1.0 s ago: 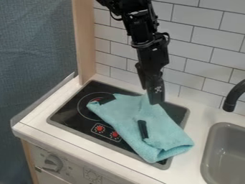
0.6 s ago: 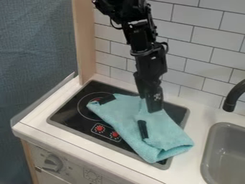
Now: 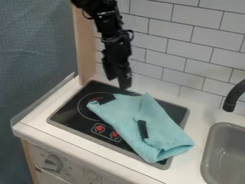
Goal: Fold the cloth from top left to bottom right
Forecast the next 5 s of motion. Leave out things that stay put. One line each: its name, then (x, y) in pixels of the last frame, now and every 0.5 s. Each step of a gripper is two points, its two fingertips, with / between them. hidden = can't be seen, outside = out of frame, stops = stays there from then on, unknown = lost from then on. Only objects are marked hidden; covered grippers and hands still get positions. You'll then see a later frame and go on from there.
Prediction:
turquoise cloth: (142, 126) (142, 126) (142, 126) (140, 125) (138, 122) (136, 118) (133, 114) (134, 114) (139, 121) (140, 125) (139, 128)
black robot gripper: (125, 88)/(111, 80) (115, 89)/(98, 81) (114, 98)/(95, 91) (111, 101)/(95, 96) (106, 101)/(101, 99) (107, 96)/(102, 94) (108, 88)/(104, 87) (120, 84)/(115, 83) (134, 105)/(129, 103) (141, 125)/(136, 123) (143, 133)/(136, 129)

